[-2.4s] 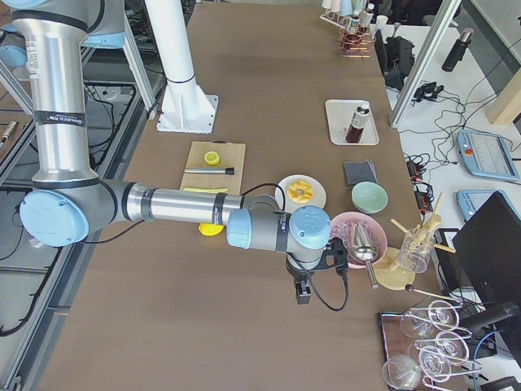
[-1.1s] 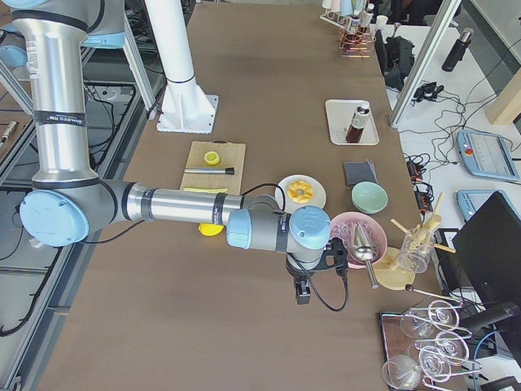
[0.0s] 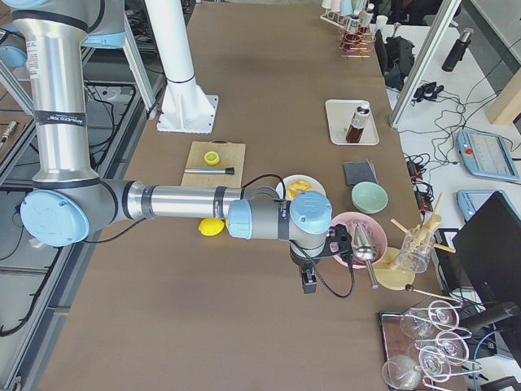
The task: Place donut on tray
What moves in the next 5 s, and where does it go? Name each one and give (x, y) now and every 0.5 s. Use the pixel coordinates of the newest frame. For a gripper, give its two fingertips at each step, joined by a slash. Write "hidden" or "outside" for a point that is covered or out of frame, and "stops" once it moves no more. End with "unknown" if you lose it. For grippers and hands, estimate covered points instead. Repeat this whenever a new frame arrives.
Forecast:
white round plate: (300, 195) (300, 195) (300, 195) (300, 195) (300, 195) (302, 190) (306, 178) (307, 148) (307, 109) (305, 74) (297, 51)
yellow twisted donut: (300, 191) hidden hidden hidden (300, 191) (302, 185) (304, 174) (305, 144) (305, 106) (303, 71) (294, 49)
robot's left gripper: outside outside outside outside outside outside outside outside (301, 7)/(298, 9) (297, 21)/(297, 22) (296, 28)/(295, 30)
robot's right gripper: (300, 256)/(306, 286) (303, 229)/(307, 255) (303, 213)/(304, 236) (298, 205)/(295, 225) (293, 211)/(291, 223) (292, 215)/(292, 216) (296, 204)/(295, 204) (306, 171)/(305, 172) (303, 126)/(303, 127) (291, 82)/(290, 83) (281, 60)/(281, 61)

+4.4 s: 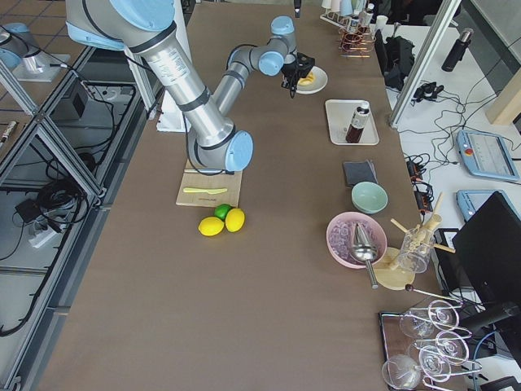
white round plate: (308, 80) (299, 57) (296, 48) (295, 46) (295, 44) (295, 43) (294, 43) (294, 43) (294, 44) (313, 62) (330, 79)
yellow twisted donut: (305, 77) (296, 55) (293, 46) (292, 43) (292, 41) (291, 41) (291, 41) (290, 41) (289, 42) (309, 59) (326, 76)
robot's left gripper: (298, 17)/(297, 18) (296, 28)/(295, 29) (295, 29)/(294, 31) (293, 33)/(293, 34) (293, 33)/(293, 34) (293, 34)/(292, 34) (292, 34)/(292, 34) (292, 34)/(292, 34) (293, 38)/(293, 38) (305, 52)/(305, 52) (320, 72)/(320, 72)
robot's right gripper: (295, 93)/(294, 93) (282, 65)/(282, 65) (279, 55)/(279, 55) (279, 54)/(279, 54) (279, 52)/(278, 52) (279, 51)/(278, 52) (279, 51)/(279, 52) (285, 47)/(278, 54) (288, 41)/(278, 53) (298, 67)/(291, 79) (317, 110)/(315, 125)

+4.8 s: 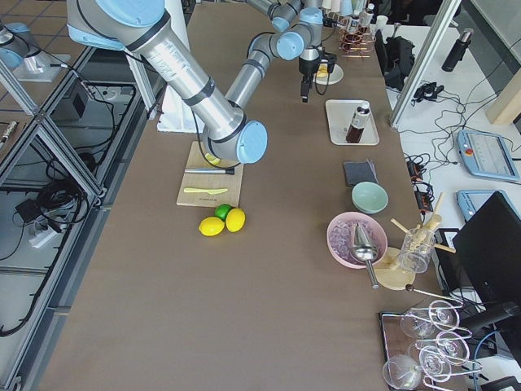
white round plate: (326, 74) (335, 84) (345, 95) (353, 105) (353, 107) (353, 110) stops
yellow twisted donut: (322, 71) (331, 82) (339, 93) (348, 104) (348, 107) (348, 109) stops
robot's left gripper: (313, 63)/(313, 63) (327, 79)/(328, 79) (334, 89)/(335, 89) (337, 97)/(337, 97) (337, 98)/(340, 99) (323, 83)/(331, 88) (309, 51)/(312, 57) (302, 14)/(301, 20) outside/(299, 2) outside outside
robot's right gripper: (309, 91)/(305, 103) (322, 139)/(323, 156) (323, 202)/(325, 224) (322, 257)/(326, 286) (317, 269)/(320, 300) (315, 271)/(318, 302) stops

